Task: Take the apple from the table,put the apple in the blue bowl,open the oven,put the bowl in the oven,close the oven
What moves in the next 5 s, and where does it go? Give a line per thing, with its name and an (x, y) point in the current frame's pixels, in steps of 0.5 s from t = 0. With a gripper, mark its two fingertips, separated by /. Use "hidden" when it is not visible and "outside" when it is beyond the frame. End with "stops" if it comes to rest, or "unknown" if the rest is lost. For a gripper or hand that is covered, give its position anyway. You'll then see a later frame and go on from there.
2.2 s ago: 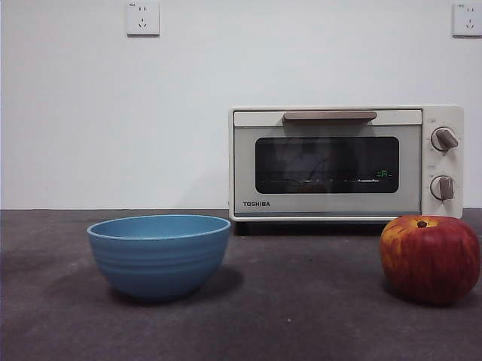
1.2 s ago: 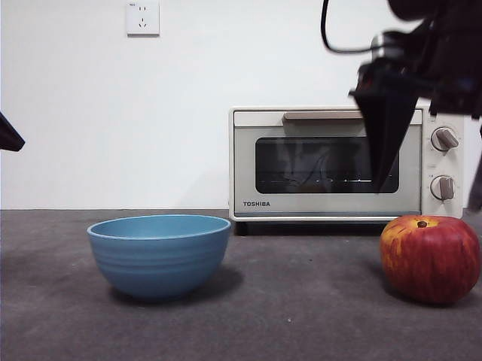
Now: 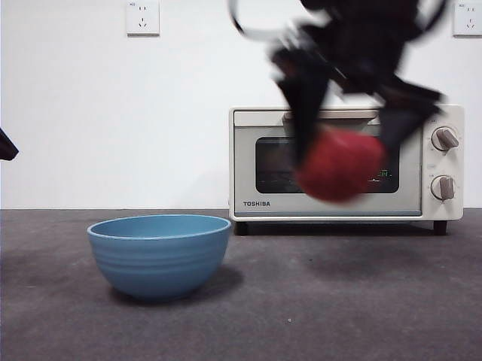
red apple: (340, 165) (193, 137) (163, 215) (157, 235) (156, 245) stops
left gripper: (13, 159)/(18, 152) (14, 159)/(19, 152) (19, 159)/(24, 153) (19, 160)/(24, 153) (35, 148)/(40, 141) (141, 79)/(144, 75) (266, 70)/(269, 66) (305, 85)/(308, 81) (300, 112)/(304, 109) (302, 113)/(306, 110) (321, 125)/(325, 121)
right gripper: (299, 164)/(383, 159) (153, 137)/(229, 152) (118, 225)/(202, 232) (127, 193)/(201, 200) (178, 130)/(238, 130) (351, 51)/(403, 0) outside outside outside outside outside

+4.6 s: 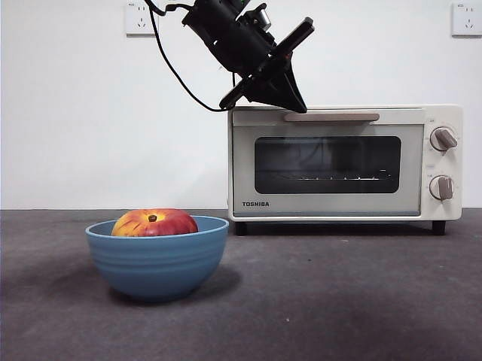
oven door with window: (328, 162) (335, 165) (341, 175) (343, 178) (355, 211) (356, 221) (356, 227) stops
left gripper: (304, 114)/(307, 111) (326, 129)/(329, 125) (338, 158)/(343, 154) (349, 163)/(355, 160) (355, 206)/(361, 204) (344, 115)/(351, 113) (337, 58)/(344, 55) outside outside outside outside
right gripper: outside outside outside outside outside outside outside (279, 112)/(295, 119) (213, 178)/(246, 188) (207, 220)/(239, 226) (214, 239)/(231, 244)

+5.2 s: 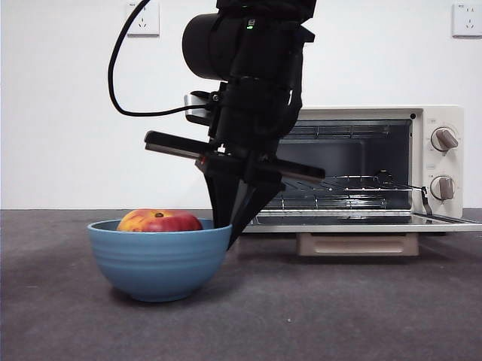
red apple: (160, 245) (243, 163) (321, 161) (350, 153) (361, 156) (360, 155) (359, 160) stops
blue bowl: (160, 259) (246, 174) (323, 170) (348, 158) (360, 161) (359, 161) (359, 165) stops
left gripper: outside outside outside outside outside outside outside outside (117, 71)/(124, 66) (176, 185)/(180, 181) (215, 241)/(218, 238)
right gripper: (220, 246)/(227, 250) (291, 162)/(297, 165) (362, 164)/(368, 167) (383, 158)/(388, 161) (395, 156)/(400, 159) (393, 154)/(402, 156) (388, 143)/(411, 146) (395, 109)/(417, 111) outside outside outside

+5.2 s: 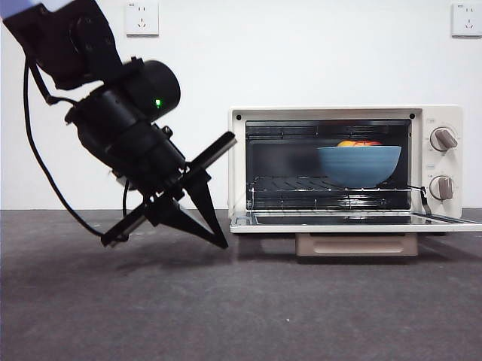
blue bowl: (359, 165) (360, 165) (356, 162) (349, 157) (344, 161) stops
oven door with window: (356, 227) (357, 226) (348, 201) (335, 168) (328, 162) stops
left gripper: (224, 248)/(227, 245) (237, 250)/(240, 247) (237, 206)/(240, 203) (235, 148)/(238, 145) (233, 109)/(235, 107) (203, 10)/(206, 6) outside outside outside outside outside
right gripper: outside outside outside outside outside outside outside outside outside (455, 26)/(460, 28) (429, 19)/(434, 21)

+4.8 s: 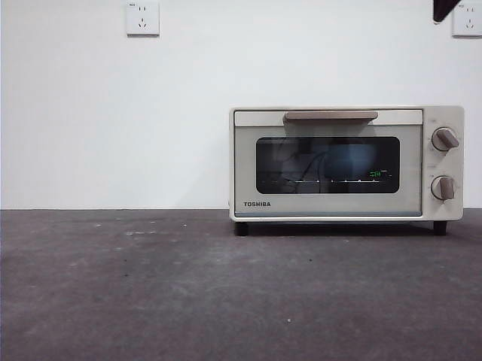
right gripper: (434, 21)/(438, 23) (424, 16)/(429, 18) (418, 12)/(423, 14) (418, 12)/(423, 14) (418, 12)/(423, 14) outside outside outside outside outside outside

